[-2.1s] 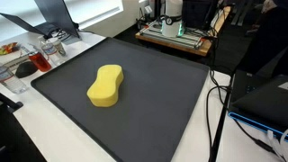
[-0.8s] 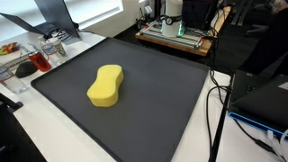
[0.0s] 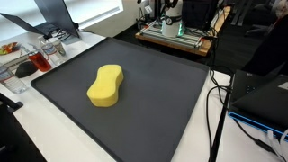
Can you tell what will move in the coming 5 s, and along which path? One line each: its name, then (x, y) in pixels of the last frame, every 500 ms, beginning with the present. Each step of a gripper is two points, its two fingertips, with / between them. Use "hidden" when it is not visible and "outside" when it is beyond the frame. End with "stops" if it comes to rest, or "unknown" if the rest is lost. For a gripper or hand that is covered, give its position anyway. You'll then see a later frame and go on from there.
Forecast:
gripper: (140, 3)/(160, 16) (137, 14)/(159, 29) (137, 16)/(159, 30) (139, 30)/(162, 44) (135, 50)/(158, 66) (123, 56)/(138, 77) (114, 53)/(123, 76) (113, 55)/(121, 78) (100, 55)/(105, 76) (86, 45)/(92, 60) (80, 38)/(90, 48)

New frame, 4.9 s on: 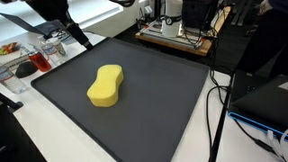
gripper: (82, 38)/(91, 49) (75, 45)/(86, 52) (77, 50)/(89, 54) (85, 52)/(96, 53) (81, 51)/(92, 52) (69, 49)/(76, 47) (76, 53)/(81, 50) (79, 50)/(83, 46) (86, 45)/(90, 39) (92, 41)/(94, 36) (105, 38)/(108, 33)

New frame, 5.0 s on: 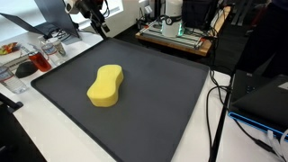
yellow sponge: (106, 86) (106, 86) (106, 86) (106, 86) (106, 86) (106, 86) (106, 85) (106, 76) (106, 59) (106, 37) (106, 21)
gripper: (105, 38)/(108, 33) (118, 38)/(122, 35) (117, 43)/(120, 43) (109, 53)/(111, 53) (105, 64)/(106, 66) (106, 72)/(106, 74) (108, 74)/(108, 74) (106, 67)/(106, 67) (104, 45)/(104, 45) (102, 21)/(103, 21) outside/(102, 0)

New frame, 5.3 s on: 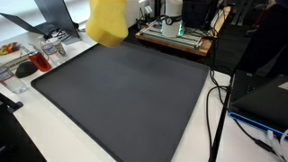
yellow sponge: (107, 16) (114, 44) (116, 54) stops
gripper: outside outside outside (106, 8)/(118, 13) (109, 26)/(120, 38) (114, 38)/(124, 50) (120, 39)/(133, 49) (125, 35)/(139, 42) (120, 29)/(134, 33) (117, 27)/(131, 30) (120, 28)/(133, 29)

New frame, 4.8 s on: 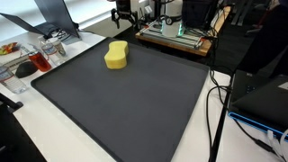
gripper: (119, 28)/(132, 30) (118, 26)/(130, 25) (112, 22)/(122, 19) (102, 27)/(112, 23) (95, 34)/(105, 30) (92, 37)/(103, 32) (91, 40)/(104, 34) (91, 44)/(106, 39) (96, 49)/(112, 46) (102, 51)/(118, 52) (109, 50)/(123, 55)

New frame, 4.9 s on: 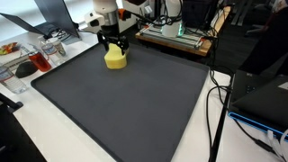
yellow sponge: (117, 55) (117, 55) (117, 55) (117, 55) (117, 55) (116, 54) (113, 50) (111, 41) (120, 36) (124, 22) (124, 6)
gripper: (108, 50)/(123, 54) (112, 52)/(126, 57) (109, 54)/(122, 60) (108, 58)/(120, 67) (107, 60)/(116, 68) (110, 62)/(113, 66) (106, 59)/(107, 61) (114, 50)/(116, 51) (132, 47)/(134, 49) (142, 36)/(144, 38) (142, 15)/(144, 19)

